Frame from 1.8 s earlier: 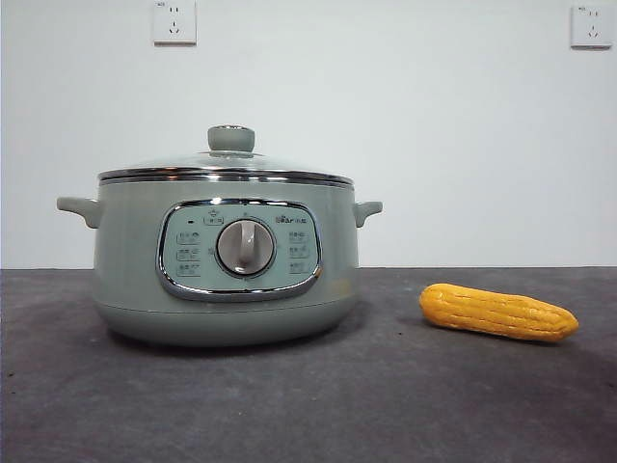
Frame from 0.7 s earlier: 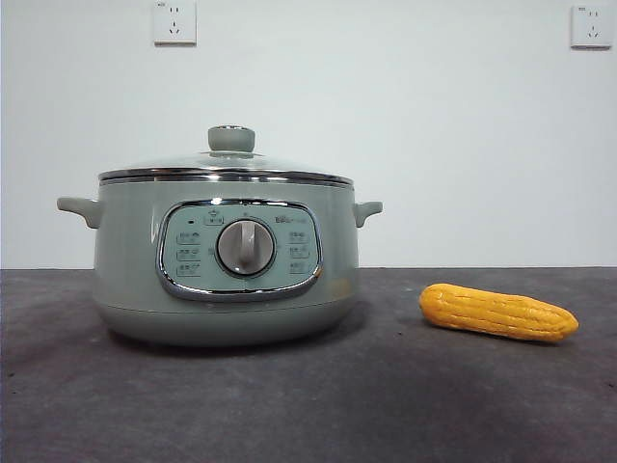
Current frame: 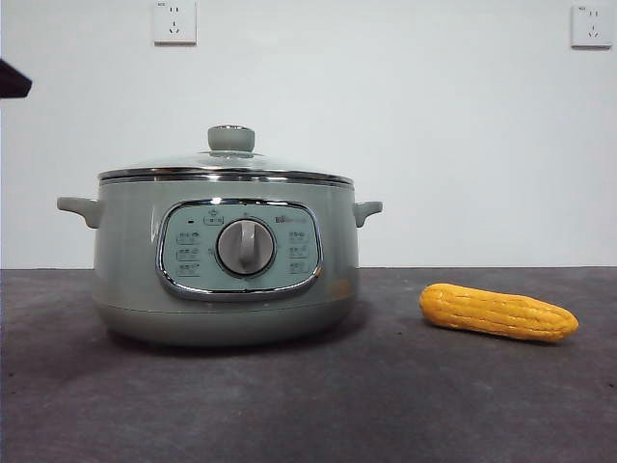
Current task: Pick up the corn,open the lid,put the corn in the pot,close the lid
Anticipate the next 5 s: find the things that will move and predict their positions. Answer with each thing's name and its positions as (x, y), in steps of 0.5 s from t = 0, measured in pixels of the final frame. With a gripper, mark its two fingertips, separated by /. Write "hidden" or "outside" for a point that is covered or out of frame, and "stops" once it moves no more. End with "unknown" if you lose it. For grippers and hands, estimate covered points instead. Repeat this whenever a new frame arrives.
yellow corn cob: (498, 313) (498, 313) (498, 313) (499, 313) (501, 313) (559, 134) (596, 21) hidden hidden hidden (453, 9)
glass pot lid with knob: (227, 164) (227, 164) (227, 164) (227, 164) (227, 164) (227, 164) (227, 164) (227, 164) (227, 164) (224, 158) (185, 84)
left gripper: (26, 95)/(31, 83) (49, 81)/(55, 71) (67, 74)/(73, 64) (63, 87)/(70, 76) (61, 95)/(68, 84) (119, 92)/(139, 77) (173, 105)/(214, 86) (202, 138)/(267, 121) (209, 145)/(257, 139) (212, 136)/(251, 134) (173, 56)/(211, 55)
right gripper: outside outside (476, 276)/(541, 274) (470, 315)/(521, 306) (487, 329)/(518, 314) (560, 147)/(578, 135) (605, 33)/(615, 21) outside outside outside (425, 4)/(463, 2)

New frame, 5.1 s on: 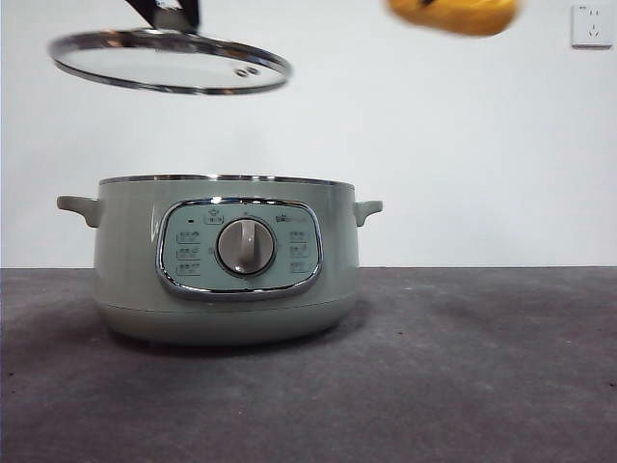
yellow corn cob: (453, 9) (233, 120) hidden hidden hidden hidden hidden hidden hidden hidden hidden
glass pot lid with knob: (171, 58) (66, 2) hidden hidden (77, 0) (127, 38) (172, 81) (201, 128) (221, 159) (228, 165) (228, 165)
left gripper: (158, 27)/(196, 27) outside outside outside outside outside (166, 50)/(204, 50) (189, 98)/(228, 98) (208, 136)/(247, 135) (214, 146)/(253, 144) (180, 43)/(243, 21)
right gripper: (425, 4)/(463, 2) (215, 130)/(261, 131) (192, 240)/(240, 245) (178, 224)/(250, 236) (247, 44)/(305, 57) outside outside outside outside outside outside

